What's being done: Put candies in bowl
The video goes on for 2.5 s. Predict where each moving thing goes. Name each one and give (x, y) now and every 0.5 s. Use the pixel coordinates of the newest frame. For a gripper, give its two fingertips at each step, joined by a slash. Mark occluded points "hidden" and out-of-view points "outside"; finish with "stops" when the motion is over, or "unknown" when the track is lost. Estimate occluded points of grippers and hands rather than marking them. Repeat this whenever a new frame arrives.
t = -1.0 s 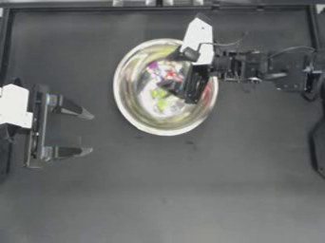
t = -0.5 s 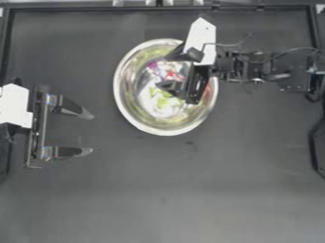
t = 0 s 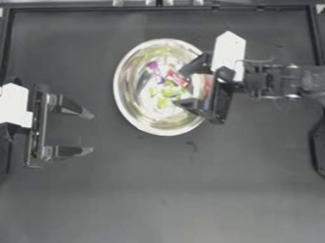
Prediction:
left gripper: (94, 117)/(93, 149) (93, 114)/(91, 147) (87, 108)/(86, 143) (74, 107)/(72, 142) (61, 105)/(59, 142) (48, 104)/(46, 141)
right gripper: (178, 72)/(172, 102) (205, 83)/(201, 118) (232, 89)/(230, 124) (246, 88)/(244, 124) (259, 87)/(258, 123) (273, 86)/(272, 123)

